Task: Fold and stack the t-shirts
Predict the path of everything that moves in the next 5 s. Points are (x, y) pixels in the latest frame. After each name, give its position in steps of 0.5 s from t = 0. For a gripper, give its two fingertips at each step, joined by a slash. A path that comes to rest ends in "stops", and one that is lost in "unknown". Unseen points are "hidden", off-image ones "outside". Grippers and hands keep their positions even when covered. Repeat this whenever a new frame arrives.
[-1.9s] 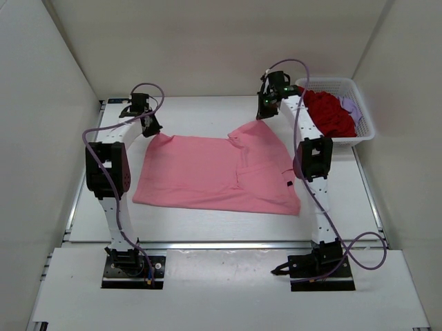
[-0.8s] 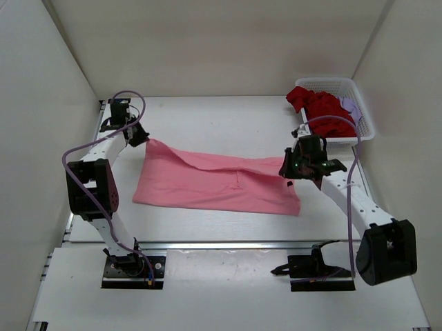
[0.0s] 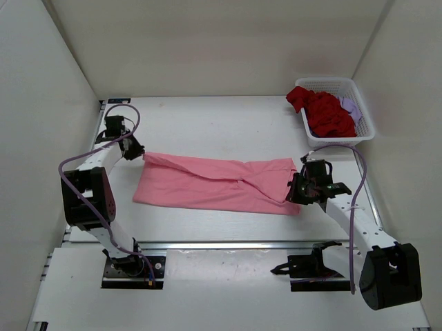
robot's left gripper: (140, 154)/(143, 151) (154, 148)/(159, 144) (202, 170)/(207, 169) (201, 180)/(205, 178) (201, 180)/(205, 178) (202, 177)/(206, 176) (212, 167)/(217, 166) (215, 186)/(220, 185) (216, 186)/(221, 185) (215, 181)/(219, 180) (193, 175)/(195, 172)
robot's right gripper: (286, 198)/(287, 198) (262, 170)/(266, 170) (254, 168)/(259, 168) (253, 171)/(258, 172) (254, 175)/(254, 175) (248, 194)/(248, 193) (257, 185)/(259, 185) (243, 199)/(250, 197) (242, 194)/(243, 194) (247, 191)/(248, 191) (265, 184)/(265, 184)

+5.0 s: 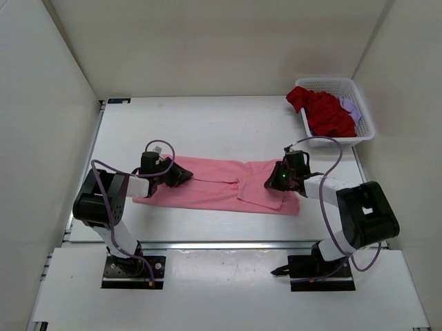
pink t-shirt: (216, 185) (222, 185) (219, 169) (215, 152) (213, 143) (217, 155) (222, 164) (223, 165) (224, 160) stops
robot's left gripper: (190, 177)/(193, 173) (190, 167)/(192, 162) (195, 159)/(200, 157) (196, 167)/(198, 167) (186, 161)/(187, 160) (189, 164)/(192, 164) (194, 182)/(200, 181) (195, 191)/(201, 190) (195, 193)/(201, 192) (179, 192)/(191, 188) (177, 201)/(187, 198)
robot's right gripper: (266, 184)/(266, 184) (262, 183)/(265, 183) (238, 148)/(238, 148) (229, 126)/(237, 125) (202, 179)/(210, 179) (210, 179)/(210, 179) (244, 170)/(254, 171) (260, 130)/(268, 134) (247, 106)/(256, 110) (244, 98)/(250, 98) (246, 203)/(254, 203)

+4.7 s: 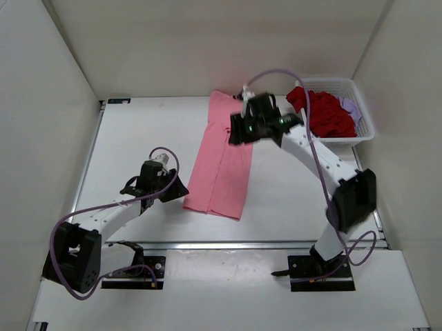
pink t-shirt: (224, 157) (224, 160) (225, 163) (225, 165) (225, 164) (224, 158) (225, 149) stops
robot's left gripper: (179, 194)/(188, 191) (180, 201)/(187, 199) (193, 210)/(193, 210) (188, 218)/(195, 217) (198, 221)/(198, 221) (195, 205)/(195, 205) (200, 154)/(200, 154) (201, 151)/(202, 151) (198, 146)/(205, 144) (209, 181)/(213, 179) (208, 182)/(212, 180)
robot's right gripper: (232, 141)/(240, 139) (243, 209)/(251, 209) (246, 212)/(246, 212) (252, 222)/(258, 223) (252, 225)/(252, 225) (253, 202)/(253, 202) (251, 147)/(251, 147) (254, 144)/(254, 144) (252, 139)/(254, 139) (228, 161)/(228, 161) (228, 143)/(228, 143)

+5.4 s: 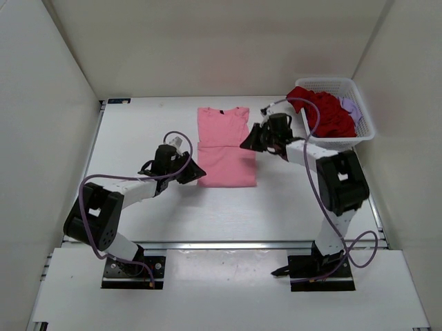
pink t-shirt: (226, 148) (226, 148) (226, 153) (225, 162) (225, 159) (225, 153) (229, 148) (233, 143) (237, 138) (148, 115) (113, 121)
robot's left gripper: (200, 176)/(206, 173) (192, 184)/(204, 178) (200, 184)/(202, 182) (199, 191)/(199, 191) (194, 182)/(194, 182) (197, 135)/(197, 135) (191, 120)/(200, 114) (192, 149)/(203, 144) (216, 135)/(216, 135) (122, 127)/(131, 115) (123, 131)/(134, 114)
robot's right gripper: (240, 145)/(240, 145) (251, 178)/(256, 179) (252, 180)/(256, 181) (251, 193)/(251, 193) (250, 189)/(250, 189) (250, 130)/(250, 130) (246, 114)/(250, 115) (245, 141)/(246, 141) (244, 164)/(247, 164) (239, 184)/(242, 184) (240, 189)/(240, 189)

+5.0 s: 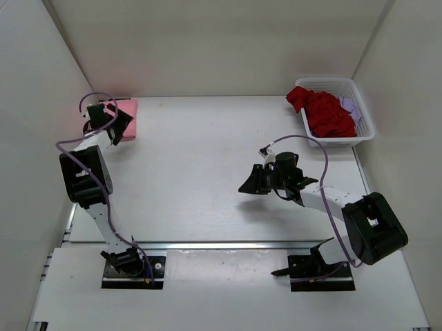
red t-shirt: (325, 113) (325, 113) (325, 113) (325, 113) (324, 103) (305, 110) (265, 143) (228, 174) (228, 175) (228, 175) (226, 170)
robot's left gripper: (123, 135)/(133, 118) (203, 119)/(203, 119) (216, 147)/(217, 147) (217, 167)/(218, 167) (215, 164)/(216, 164) (201, 153)/(203, 152) (172, 150)/(175, 147) (188, 172)/(195, 169) (222, 173)/(232, 175) (203, 176)/(215, 175) (219, 177)/(221, 177)
robot's right gripper: (239, 190)/(241, 190) (250, 136)/(250, 136) (317, 100)/(320, 102) (316, 105)/(324, 108) (320, 93)/(321, 93) (271, 43)/(271, 43) (270, 90)/(270, 90) (264, 131)/(271, 133) (263, 173)/(264, 174) (259, 187)/(264, 188) (255, 191)/(261, 191)

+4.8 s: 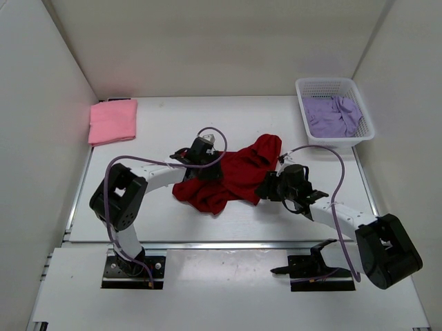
red t-shirt: (228, 175) (224, 164) (217, 154) (175, 156) (176, 163) (185, 141) (203, 147) (210, 154) (211, 154) (211, 154) (216, 141)
robot's left gripper: (213, 177)/(223, 175) (227, 167)/(227, 167) (197, 89)/(197, 89) (138, 87)/(138, 87) (144, 111)/(144, 111) (146, 78)/(146, 78) (126, 110)/(126, 110) (145, 139)/(145, 139) (155, 143)/(155, 143) (159, 143)/(159, 143) (157, 97)/(157, 97)
robot's right gripper: (255, 191)/(261, 191) (253, 191)/(260, 191) (255, 190)/(263, 191) (229, 185)/(240, 186) (230, 169)/(237, 171) (235, 112)/(235, 112) (257, 170)/(259, 170) (262, 208)/(271, 210) (257, 196)/(264, 197) (259, 194)/(259, 194) (276, 122)/(276, 122)

